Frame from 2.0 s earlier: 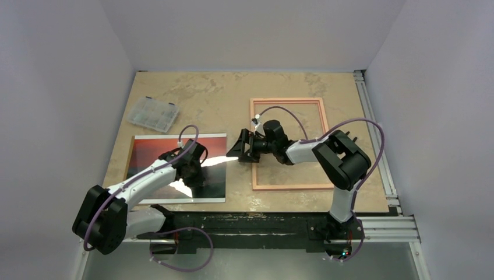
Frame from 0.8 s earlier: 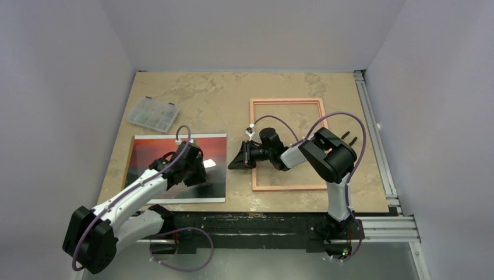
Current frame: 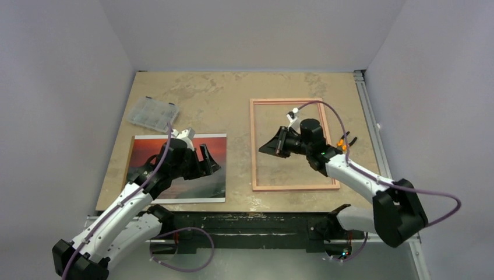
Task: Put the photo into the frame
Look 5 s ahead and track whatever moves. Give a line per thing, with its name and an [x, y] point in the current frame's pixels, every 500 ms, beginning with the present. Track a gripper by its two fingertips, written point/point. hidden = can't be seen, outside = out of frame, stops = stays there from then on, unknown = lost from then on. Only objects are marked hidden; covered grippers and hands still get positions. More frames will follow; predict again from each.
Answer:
clear plastic sheet: [219, 158] [240, 158] [245, 158] stops
robot's left gripper: [204, 171]/[220, 167] [209, 171]/[225, 167] [208, 176]/[224, 172] [201, 182]/[218, 177] [198, 189]/[215, 183] [211, 182]/[226, 176] [216, 189]/[231, 184] [224, 196]/[239, 191] [225, 192]/[240, 188] [224, 172]/[237, 167] [221, 174]/[234, 168]
robot's right gripper: [260, 149]/[260, 149] [284, 149]/[285, 149] [294, 146]/[299, 149] [294, 125]/[307, 131] [293, 155]/[307, 163] [288, 150]/[299, 158] [286, 129]/[298, 136] [285, 117]/[296, 124] [286, 153]/[295, 162] [275, 163]/[282, 172] [274, 160]/[279, 169]

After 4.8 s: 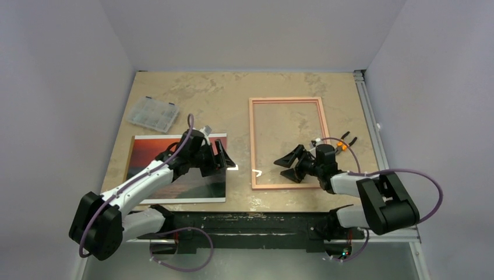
clear plastic sheet: [245, 158] [245, 158] [245, 158] [241, 157] [238, 158] [236, 161] [235, 163] [235, 163] [235, 163] [233, 162] [230, 160]
robot's left gripper: [221, 171]/[235, 165] [220, 173]/[233, 167] [218, 175]/[231, 170] [215, 177]/[229, 172] [209, 178]/[224, 174] [207, 180]/[222, 176] [203, 181]/[219, 177] [198, 179]/[213, 173] [197, 178]/[209, 171] [202, 176]/[212, 168] [202, 175]/[213, 168]
robot's right gripper: [275, 162]/[280, 172] [273, 155]/[276, 164] [273, 155]/[274, 158] [271, 148]/[271, 149] [272, 149]/[272, 149] [276, 151]/[279, 152] [271, 124]/[281, 126] [276, 141]/[290, 145] [273, 158]/[282, 166] [262, 161]/[266, 166] [258, 160]/[259, 160]

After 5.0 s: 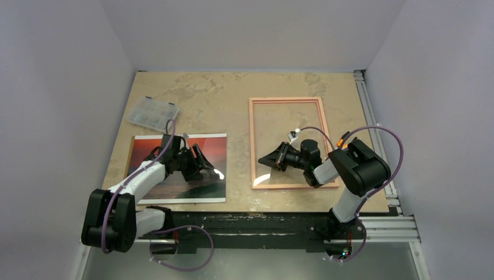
wooden picture frame: [290, 142] [290, 142] [290, 142] [290, 142] [289, 142] [287, 143] [285, 145] [280, 148] [277, 152] [274, 154] [274, 155]
clear plastic sheet: [229, 159] [230, 147] [245, 138] [269, 136] [274, 136] [273, 137] [272, 137] [271, 138] stops
robot's left gripper: [202, 175]/[213, 168] [198, 174]/[211, 166] [202, 168]/[215, 161] [227, 164]/[242, 160] [244, 170]/[257, 169] [250, 169]/[253, 169] [242, 173]/[245, 173] [240, 176]/[243, 176] [236, 181]/[239, 181] [230, 184]/[240, 183] [234, 177]/[248, 176]
robot's right gripper: [258, 160]/[259, 160] [261, 144]/[261, 144] [283, 129]/[284, 129] [306, 126]/[307, 126] [314, 130]/[315, 130] [309, 131]/[309, 131] [306, 133]/[306, 133] [304, 133]/[304, 134] [302, 132]/[302, 133] [300, 132]/[301, 132] [296, 133]/[296, 133]

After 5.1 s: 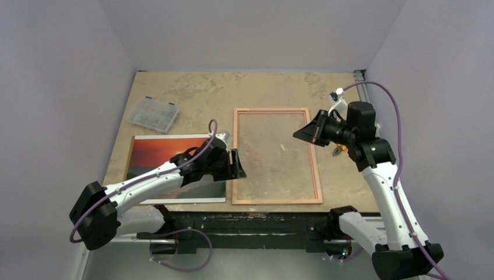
clear plastic sheet: [267, 139] [266, 138] [271, 139] [273, 139] [273, 140] [274, 140] [275, 139] [275, 141] [275, 146] stops
robot's left gripper: [233, 177]/[245, 175] [227, 179]/[234, 177] [228, 181]/[232, 180] [231, 178]/[235, 177] [233, 178]/[236, 178] stops
robot's right gripper: [295, 133]/[295, 134] [293, 129]/[294, 129] [301, 124]/[301, 124] [300, 125]/[301, 126] [300, 126]/[300, 127] [300, 125]/[300, 125] [301, 120]/[301, 121] [299, 125]/[300, 125] [298, 130]/[298, 131] stops

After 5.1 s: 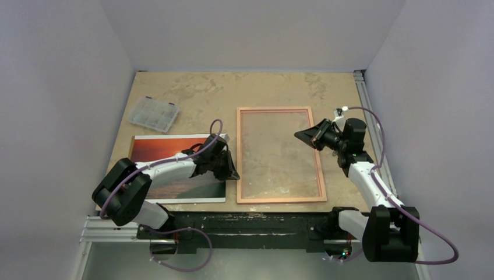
robot's right gripper: [295, 134]/[295, 134] [293, 136]/[293, 136] [291, 134]/[291, 134] [291, 137]/[292, 137] [291, 140]/[292, 141] [294, 142]/[294, 142] [294, 143]/[295, 143] [296, 144]/[296, 144] [295, 145]/[295, 145] [293, 147]/[296, 148] [289, 147]/[299, 154]

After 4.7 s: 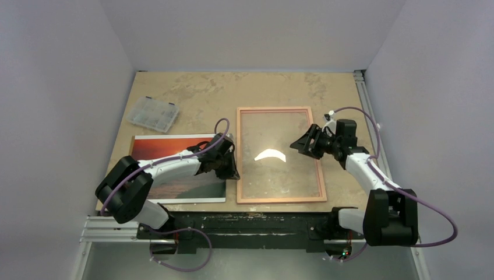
robot's right gripper: [291, 146]/[298, 151] [290, 148]/[301, 155] [293, 152]/[305, 157] [296, 153]/[310, 158] [298, 154]/[314, 160] [299, 155]/[316, 161] [301, 152]/[319, 157] [300, 152]/[319, 158] [292, 150]/[311, 154] [293, 152]/[313, 156] [290, 143]/[310, 147]

